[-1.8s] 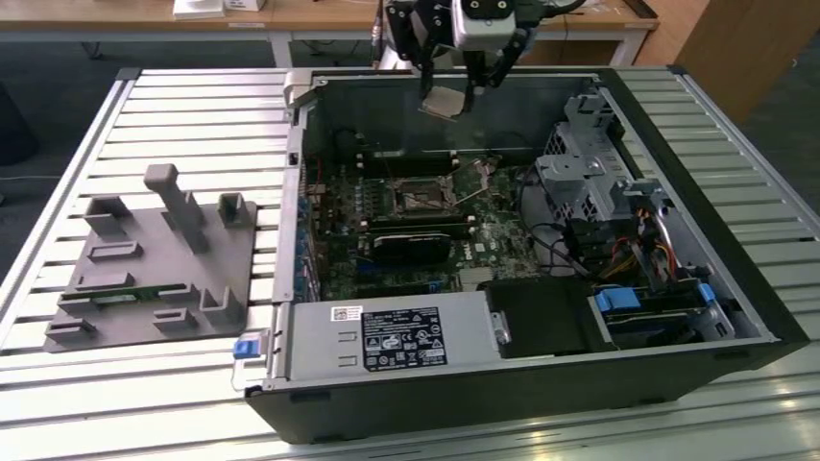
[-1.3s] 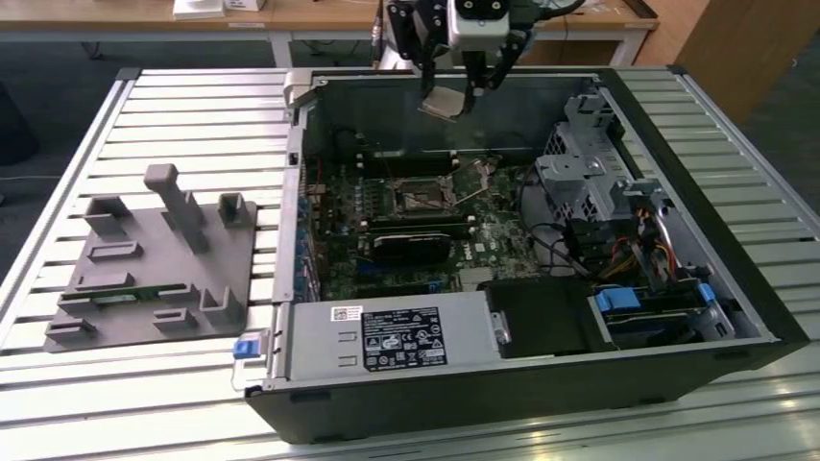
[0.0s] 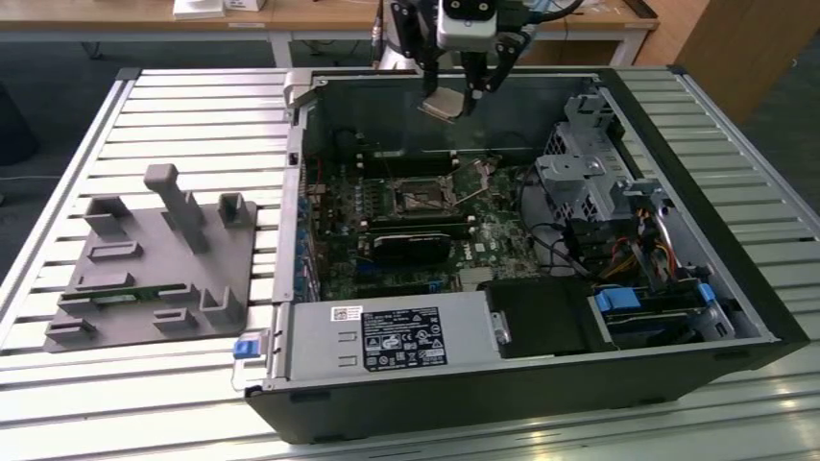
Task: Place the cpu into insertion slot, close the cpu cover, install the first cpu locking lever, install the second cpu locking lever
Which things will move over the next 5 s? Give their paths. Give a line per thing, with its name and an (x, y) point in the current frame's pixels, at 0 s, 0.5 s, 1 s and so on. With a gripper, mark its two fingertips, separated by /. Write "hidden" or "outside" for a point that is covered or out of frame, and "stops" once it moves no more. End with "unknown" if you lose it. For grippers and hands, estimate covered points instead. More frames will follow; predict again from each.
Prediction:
gripper: (465, 122)/(432, 107) (465, 123)/(432, 107) (465, 124)/(433, 107) (464, 124)/(434, 106) (463, 125)/(434, 106) (462, 127)/(435, 107) (462, 129)/(437, 108) (461, 131)/(438, 110) (459, 133)/(438, 110) stops

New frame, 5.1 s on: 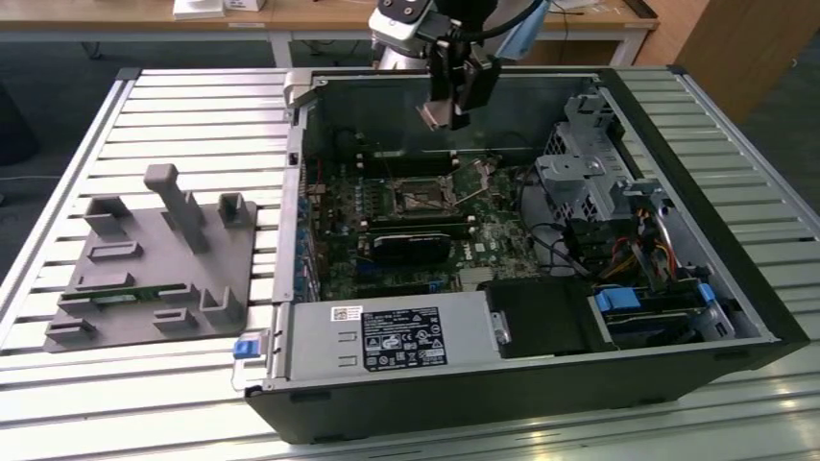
silver CPU chip: (439, 115) (439, 119) (438, 122) (437, 125) (436, 129) (435, 132) (434, 135) (433, 138) (432, 141) (431, 145) (430, 149)
gripper: (456, 138)/(440, 114) (454, 142)/(440, 118) (453, 146)/(441, 122) (451, 151)/(442, 126) (449, 154)/(442, 129) (446, 153)/(439, 129) (445, 156)/(439, 132) (442, 161)/(436, 137) (442, 164)/(435, 140) (441, 168)/(434, 145) (440, 173)/(433, 149)

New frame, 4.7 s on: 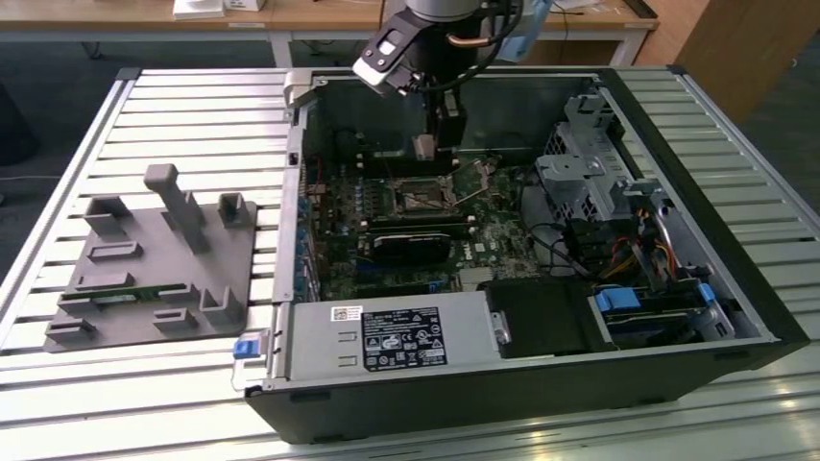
silver CPU chip: (430, 147) (430, 151) (429, 155) (428, 159) (427, 162) (427, 165) (426, 167) (425, 170) (424, 173) stops
gripper: (440, 170)/(434, 146) (439, 174)/(433, 151) (438, 177)/(432, 154) (437, 180)/(431, 158) (436, 184)/(430, 161) (435, 186)/(430, 164) (435, 189)/(429, 167) (433, 192)/(427, 170) (431, 195)/(425, 172) stops

